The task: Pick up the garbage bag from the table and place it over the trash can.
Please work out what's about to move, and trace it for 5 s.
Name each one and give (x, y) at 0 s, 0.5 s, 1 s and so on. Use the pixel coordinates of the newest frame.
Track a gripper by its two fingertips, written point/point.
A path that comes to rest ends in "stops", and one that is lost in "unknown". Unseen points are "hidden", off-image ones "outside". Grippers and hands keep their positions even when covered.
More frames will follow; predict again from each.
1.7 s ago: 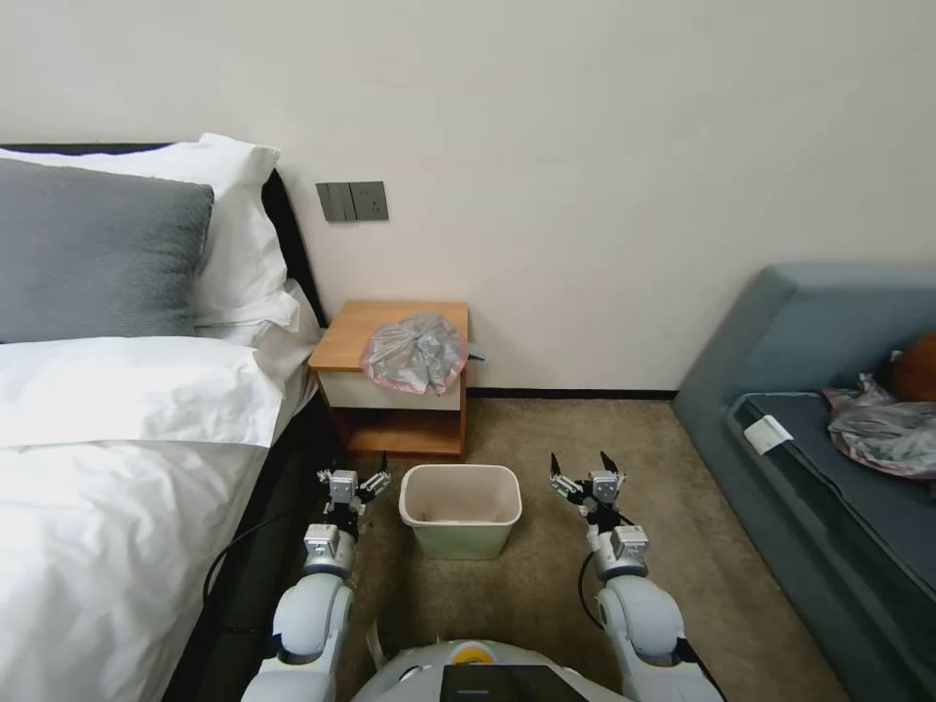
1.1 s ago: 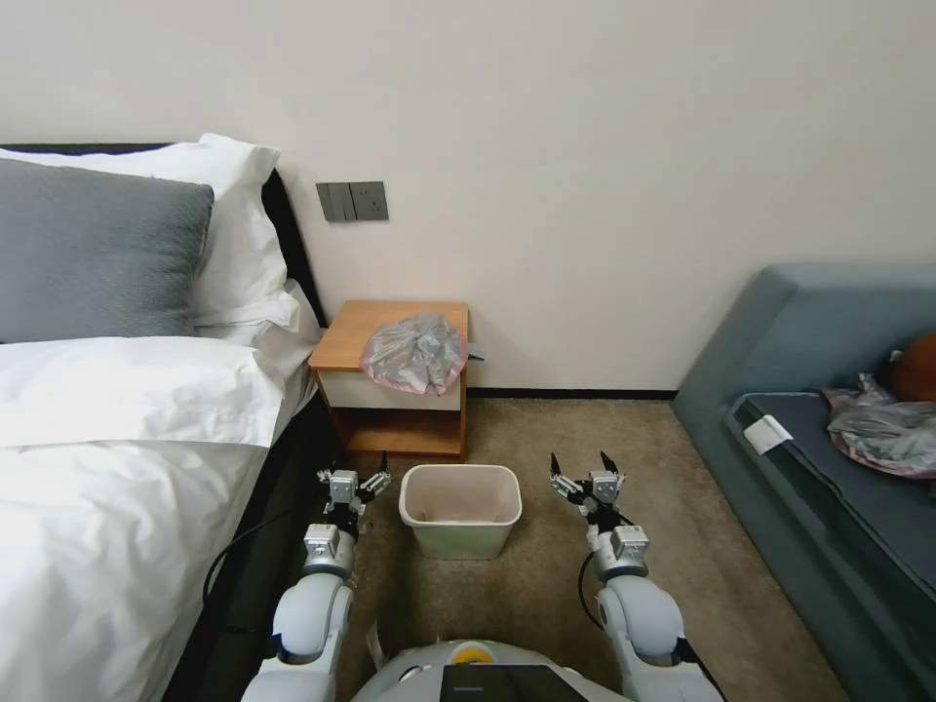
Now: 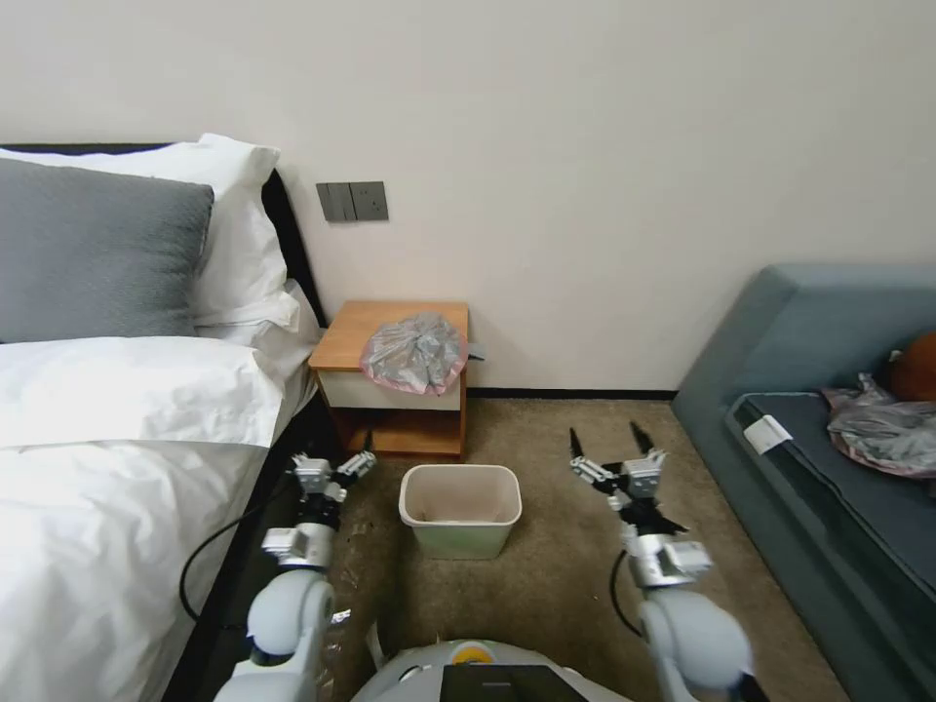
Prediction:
gray plastic garbage bag: (415, 352) (415, 352) (415, 352) (415, 352) (415, 352) (415, 352) (415, 352) (415, 352) (419, 359) (422, 411) (425, 473)
robot's left gripper: (320, 429)/(371, 427) (311, 417)/(363, 416) (305, 421)/(358, 419) (312, 424)/(362, 421) (316, 427)/(366, 423) (321, 428)/(369, 424) (324, 430)/(373, 425) (325, 430)/(374, 425) (318, 430)/(367, 424) (304, 415)/(351, 405) (304, 413)/(352, 403)
robot's right gripper: (629, 424)/(571, 431) (627, 409)/(567, 419) (614, 383)/(561, 407) (556, 349)/(527, 381) (523, 333)/(502, 367) (495, 335)/(480, 368) (478, 345)/(471, 365) (475, 352)/(475, 354) (481, 348)/(481, 348) (481, 390)/(481, 390) (477, 451)/(477, 451)

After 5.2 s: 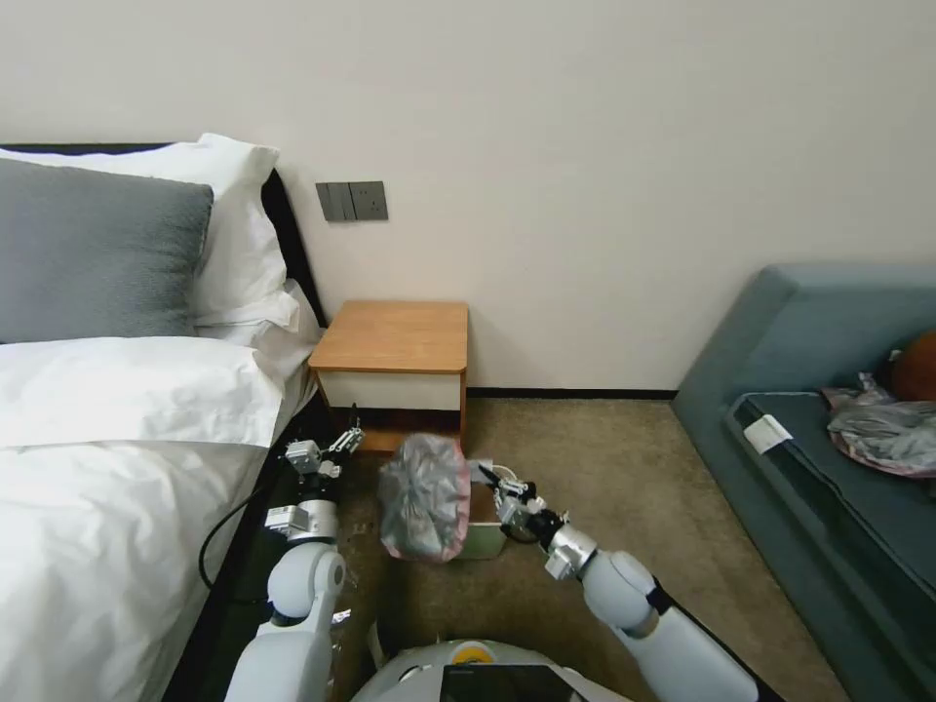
gray plastic garbage bag: (426, 497) (429, 507) (433, 513) (431, 514) (430, 515) (431, 515) (434, 515) (437, 514) (437, 512) (431, 507) (428, 494)
light green trash can: (459, 509) (459, 509) (459, 509) (459, 509) (459, 509) (459, 509) (459, 509) (460, 509) (459, 509) (452, 508) (447, 493)
robot's left gripper: (307, 414)/(355, 404) (315, 412)/(362, 404) (324, 413)/(371, 406) (347, 430)/(392, 426) (374, 481)/(418, 480) (381, 497)/(422, 490) (382, 491)/(421, 481) (388, 494)/(426, 488) (400, 490)/(422, 487) (403, 491)/(406, 491) (388, 465)/(391, 464)
robot's right gripper: (480, 473)/(480, 473) (488, 484)/(488, 484) (516, 472)/(503, 493) (559, 434)/(529, 474) (557, 432)/(522, 470) (555, 440)/(520, 477) (551, 443)/(515, 481) (550, 442)/(514, 479) (549, 442)/(513, 480) (547, 441)/(511, 479) (539, 416)/(489, 436)

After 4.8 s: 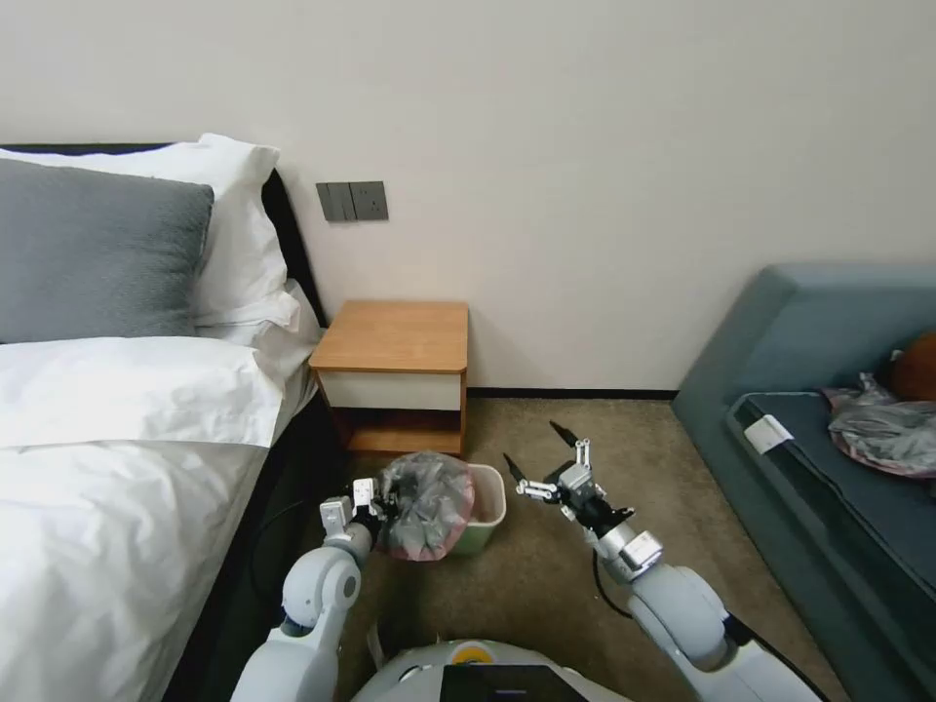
gray plastic garbage bag: (426, 505) (430, 479) (434, 473) (434, 471) (434, 471) (434, 471) (438, 469) (445, 466) (452, 463) (450, 453) (447, 441)
light green trash can: (445, 506) (451, 473) (455, 464) (457, 462) (459, 462) (460, 462) (459, 462) (457, 463) (455, 463) (451, 457) (446, 449)
robot's left gripper: (394, 485)/(397, 485) (393, 447)/(397, 447) (398, 442)/(402, 442) (399, 441)/(402, 441) (399, 441)/(402, 440) (400, 441)/(403, 441) (400, 441)/(404, 441) (395, 442)/(398, 442) (395, 444)/(399, 444) (397, 439)/(401, 439) (401, 434)/(405, 433)
robot's right gripper: (550, 423)/(505, 456) (513, 444)/(470, 453) (501, 445)/(460, 450) (495, 439)/(457, 441) (485, 438)/(448, 438) (473, 437)/(456, 438) (468, 437)/(467, 437) (485, 428)/(485, 428) (505, 409)/(504, 409) (523, 408)/(523, 408) (530, 420)/(522, 423)

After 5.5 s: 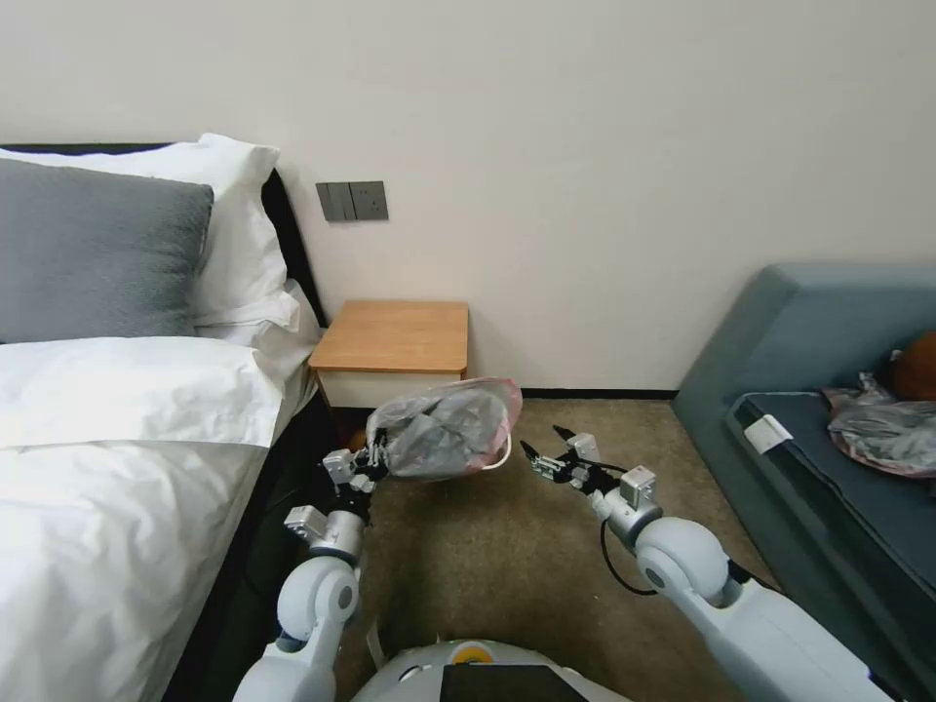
robot's right gripper: (554, 428)/(522, 442) (576, 411)/(527, 423) (515, 433)/(477, 426) (499, 443)/(460, 433) (494, 448)/(456, 436) (500, 451)/(462, 439) (500, 448)/(463, 435) (501, 451)/(463, 439) (498, 450)/(462, 436) (487, 438)/(466, 431) (480, 433)/(479, 433)

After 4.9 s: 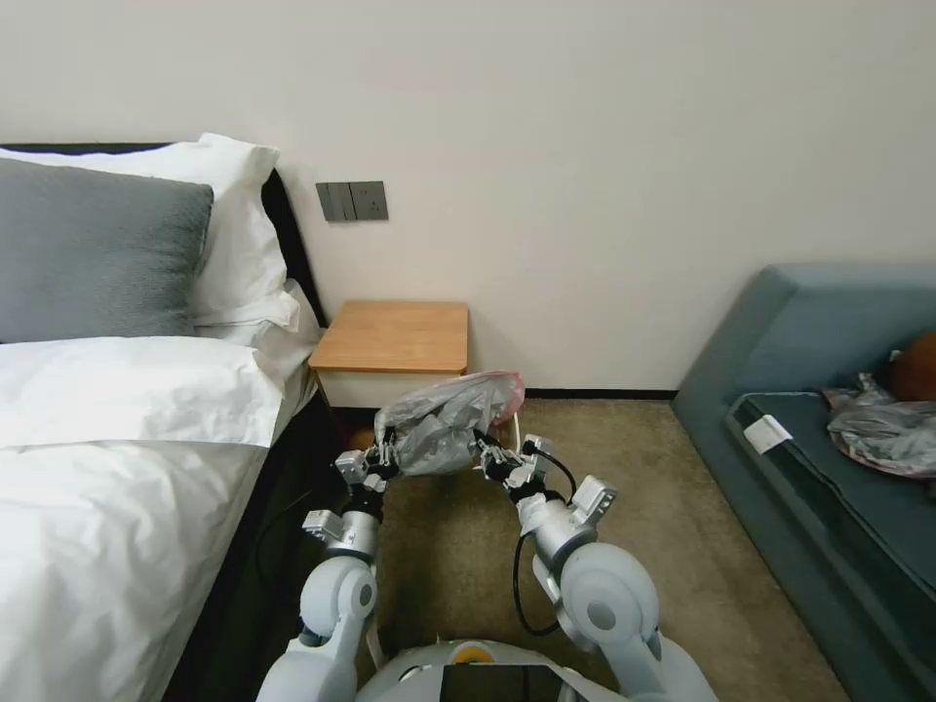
robot's right gripper: (480, 433)/(476, 432) (489, 445)/(489, 445) (504, 456)/(504, 456) (527, 453)/(524, 453) (552, 444)/(519, 452) (570, 398)/(538, 385) (533, 406)/(515, 402) (536, 410)/(518, 406) (535, 407)/(519, 401) (534, 406)/(518, 401) (524, 401)/(517, 399)

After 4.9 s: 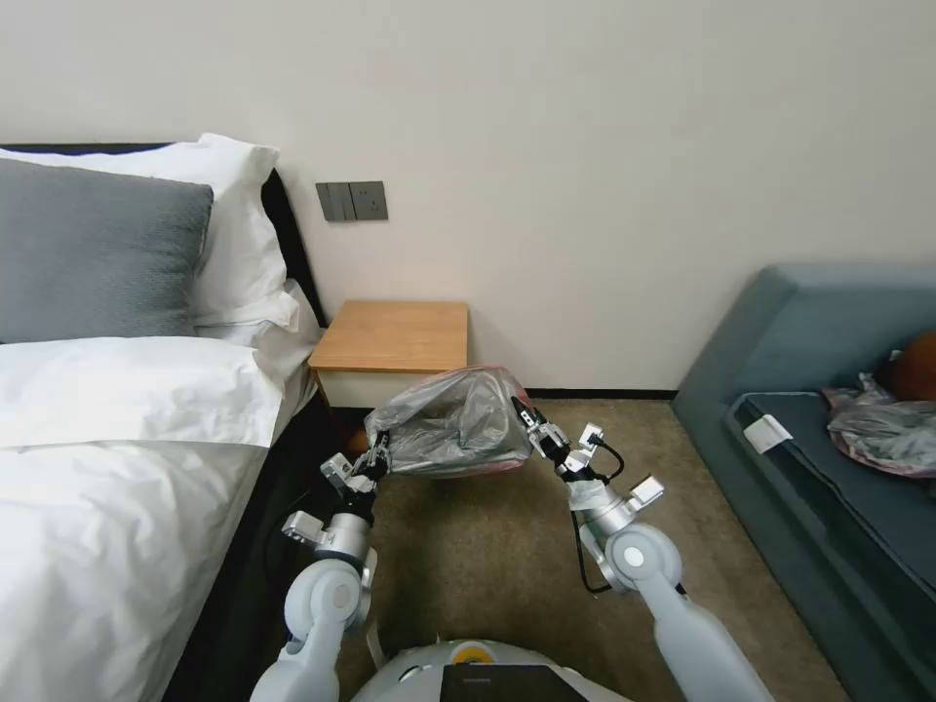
gray plastic garbage bag: (452, 424) (456, 425) (461, 426) (462, 428) (462, 429) (455, 437) (447, 449) (451, 456) (458, 464) (461, 467) (467, 473)
light green trash can: (449, 430) (453, 431) (458, 431) (461, 434) (461, 434) (454, 441) (447, 453) (451, 459) (458, 465) (461, 469) (467, 474)
robot's left gripper: (385, 427)/(387, 425) (390, 429)/(392, 428) (395, 426)/(397, 424) (399, 429)/(401, 427) (401, 426)/(403, 425) (391, 435)/(393, 433) (389, 442)/(392, 441) (397, 440)/(400, 439) (403, 440)/(406, 440) (409, 442)/(413, 442) (417, 446)/(420, 447)
robot's right gripper: (524, 402)/(516, 399) (523, 394)/(523, 394) (528, 397)/(528, 397) (533, 403)/(533, 403) (538, 415)/(537, 415) (545, 422)/(531, 424) (560, 393)/(522, 414) (502, 419)/(494, 431) (474, 446)/(474, 446) (455, 463)/(455, 463) (446, 470)/(446, 470)

